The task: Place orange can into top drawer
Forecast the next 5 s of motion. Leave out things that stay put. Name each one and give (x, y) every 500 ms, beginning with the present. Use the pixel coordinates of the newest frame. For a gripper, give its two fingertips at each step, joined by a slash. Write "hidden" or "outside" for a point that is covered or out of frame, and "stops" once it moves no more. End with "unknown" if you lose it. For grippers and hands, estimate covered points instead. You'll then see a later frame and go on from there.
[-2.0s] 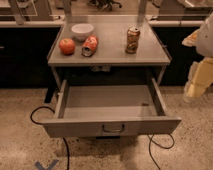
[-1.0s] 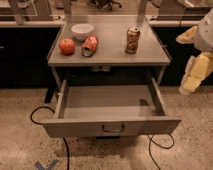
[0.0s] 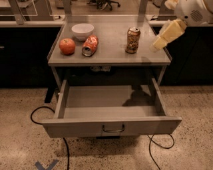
orange can: (133, 40) (133, 40) (133, 40) (133, 40) (133, 40) (133, 40) (133, 40) (132, 40) (130, 40) (128, 40) (128, 40)
robot gripper: (152, 49)/(165, 4) (151, 41)/(168, 0) (150, 37)/(171, 2) (143, 36)/(161, 7) (135, 36)/(152, 13) (129, 37)/(144, 17) (126, 41)/(139, 20) (121, 45)/(133, 26) (119, 45)/(129, 30) (119, 43)/(126, 33) (120, 42)/(125, 34)

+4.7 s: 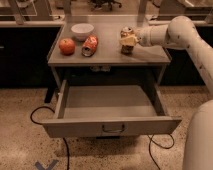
orange can: (127, 40) (128, 40) (129, 40) (138, 27) (143, 30) (144, 40) (137, 63) (132, 79) (130, 81) (123, 87) (121, 92)
robot gripper: (119, 42)/(125, 34) (120, 42)/(125, 33) (121, 42)/(126, 33) (127, 29)/(134, 20) (130, 32)/(138, 21) (130, 42)/(138, 31) (123, 66)/(131, 55) (119, 81)/(126, 70) (117, 83)/(124, 72) (111, 90)/(121, 79) (110, 95)/(120, 84)

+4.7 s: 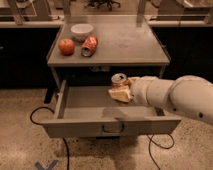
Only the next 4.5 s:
orange can: (121, 90) (121, 94) (122, 97) (122, 98) (122, 94) (116, 94) (114, 94) (114, 94) (115, 94) (115, 93)
robot gripper: (110, 93)/(119, 81) (110, 96)/(121, 85) (111, 100)/(122, 89) (112, 101)/(122, 90) (112, 95)/(122, 86) (107, 95)/(117, 87) (105, 95)/(115, 87) (105, 95)/(115, 87) (106, 94)/(118, 86) (107, 94)/(120, 85)

